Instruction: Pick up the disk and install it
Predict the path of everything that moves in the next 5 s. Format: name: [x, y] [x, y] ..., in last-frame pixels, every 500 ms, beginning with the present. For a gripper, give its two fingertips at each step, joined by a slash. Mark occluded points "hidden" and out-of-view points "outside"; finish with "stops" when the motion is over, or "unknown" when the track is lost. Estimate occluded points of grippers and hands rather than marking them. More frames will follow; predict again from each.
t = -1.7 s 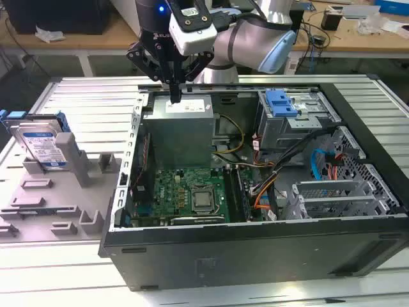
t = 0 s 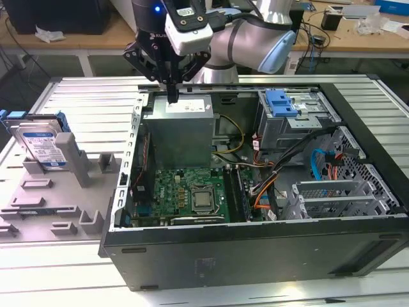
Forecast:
gripper: [175, 101]/[175, 101] [167, 102]/[166, 102] [155, 102]/[155, 102] [146, 101]/[146, 101] [134, 101]/[134, 101] [119, 101]/[118, 101] [109, 101]/[108, 101] [97, 100]/[96, 100] [84, 100]/[83, 100] [74, 99]/[74, 99] [62, 99]/[62, 99]

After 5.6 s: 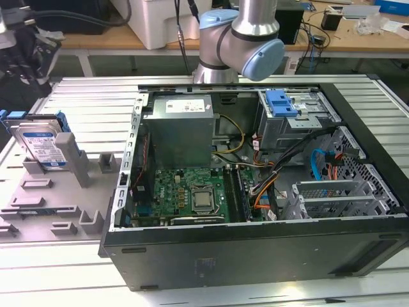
gripper: [45, 98]/[45, 98] [35, 97]/[34, 97] [31, 97]/[31, 97] [29, 96]/[28, 96] [28, 96]/[28, 96] [28, 96]/[28, 96] [28, 96]/[27, 96] [28, 96]/[27, 96] [28, 96]/[27, 96] [29, 97]/[26, 96] [34, 97]/[21, 96]

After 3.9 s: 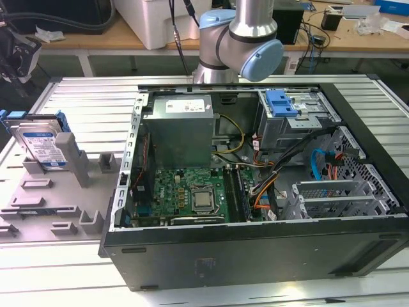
gripper: [28, 96]/[27, 96] [28, 96]/[27, 96] [33, 97]/[22, 96] [38, 96]/[16, 95] [38, 97]/[16, 95] [37, 96]/[14, 95] [36, 95]/[13, 96] [36, 93]/[12, 95] [36, 92]/[11, 94] [32, 93]/[8, 95] [29, 92]/[5, 94]

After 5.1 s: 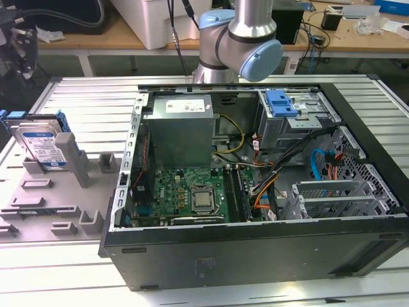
gripper: [29, 92]/[4, 94] [25, 91]/[0, 93] [24, 91]/outside [23, 93]/outside [23, 93]/outside [21, 94]/outside [20, 94]/outside [18, 95]/outside stops

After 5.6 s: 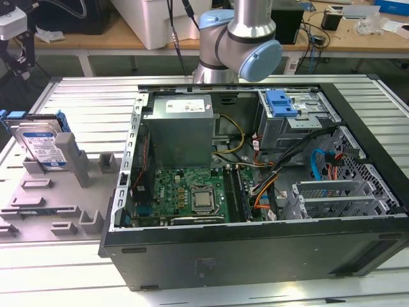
gripper: [26, 95]/[1, 104] [26, 95]/[1, 104] [26, 95]/[2, 104] [26, 95]/[3, 105] [25, 96]/[3, 107] [23, 97]/[4, 109] [22, 97]/[4, 110] [20, 97]/[5, 111] [18, 98]/[6, 112] [16, 98]/[7, 112] [14, 99]/[8, 113]

